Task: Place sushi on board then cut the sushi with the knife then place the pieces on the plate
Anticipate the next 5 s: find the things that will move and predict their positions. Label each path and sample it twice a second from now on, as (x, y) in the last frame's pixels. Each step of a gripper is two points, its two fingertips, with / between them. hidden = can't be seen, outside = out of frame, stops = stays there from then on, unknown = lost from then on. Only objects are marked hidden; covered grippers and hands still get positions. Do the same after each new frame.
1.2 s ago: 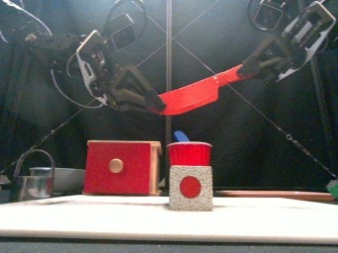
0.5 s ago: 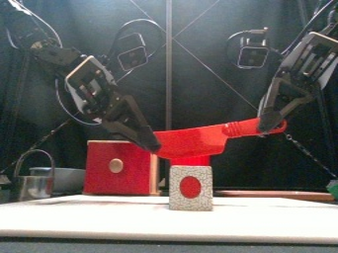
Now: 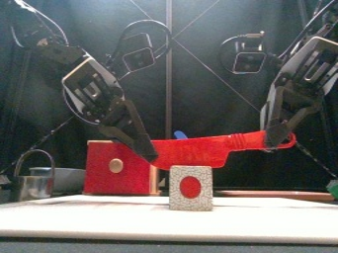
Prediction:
red plastic knife: (212, 149) (215, 161) (210, 166) (206, 148) (212, 147) (213, 153) (213, 173) (213, 155) (215, 139) (219, 159) (223, 178)
robot's left gripper: (145, 144)/(143, 141) (145, 151)/(143, 149) (142, 170)/(140, 169) (143, 131)/(140, 127) (144, 137)/(140, 135) (144, 136)/(140, 134) (143, 168)/(139, 167) (150, 141)/(147, 139) (148, 124)/(143, 119) (151, 127)/(146, 124) (147, 161)/(142, 159)
robot's right gripper: (273, 129)/(270, 132) (275, 143)/(272, 146) (260, 164)/(257, 165) (275, 110)/(270, 114) (275, 128)/(271, 131) (280, 136)/(275, 139) (276, 161)/(271, 163) (261, 138)/(257, 140) (277, 116)/(272, 120) (273, 124)/(268, 128) (281, 156)/(275, 158)

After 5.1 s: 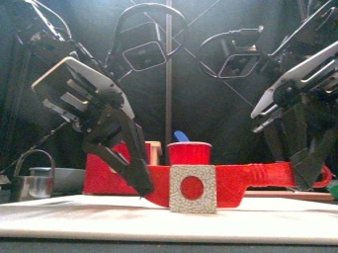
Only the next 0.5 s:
red plastic knife: (224, 182) (210, 131)
robot's left gripper: (148, 161)/(143, 159) (160, 103)/(156, 96)
robot's right gripper: (282, 159)/(276, 161) (267, 113)/(262, 116)

